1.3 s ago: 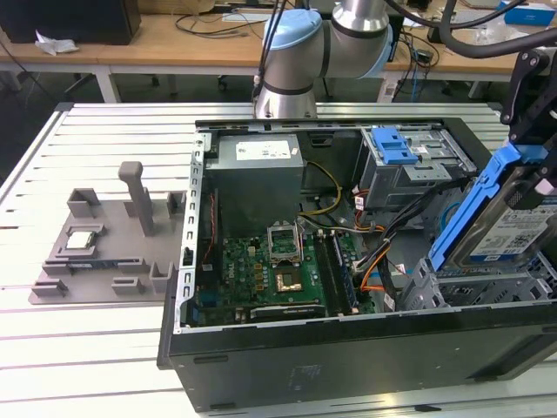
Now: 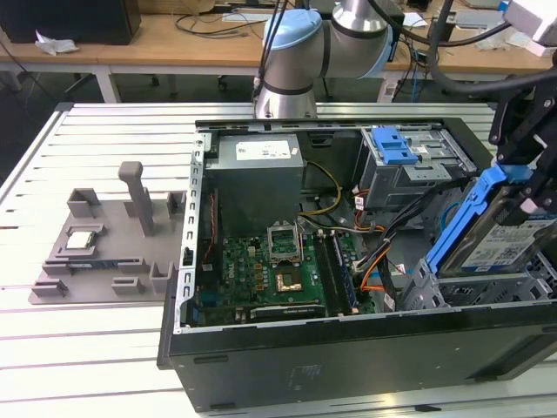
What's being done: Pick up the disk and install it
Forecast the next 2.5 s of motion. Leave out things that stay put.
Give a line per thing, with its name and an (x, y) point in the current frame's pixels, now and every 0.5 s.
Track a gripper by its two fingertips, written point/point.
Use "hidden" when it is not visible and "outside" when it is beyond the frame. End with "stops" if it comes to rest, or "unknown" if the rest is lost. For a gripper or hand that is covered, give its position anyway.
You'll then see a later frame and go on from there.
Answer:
hard drive in blue caddy: (503, 235) (496, 246) (490, 254) (483, 263) stops
robot gripper: (510, 221)/(512, 204) (502, 231)/(504, 214) (494, 239)/(497, 223) (487, 248)/(490, 233) (486, 250)/(489, 234) (485, 253)/(487, 236)

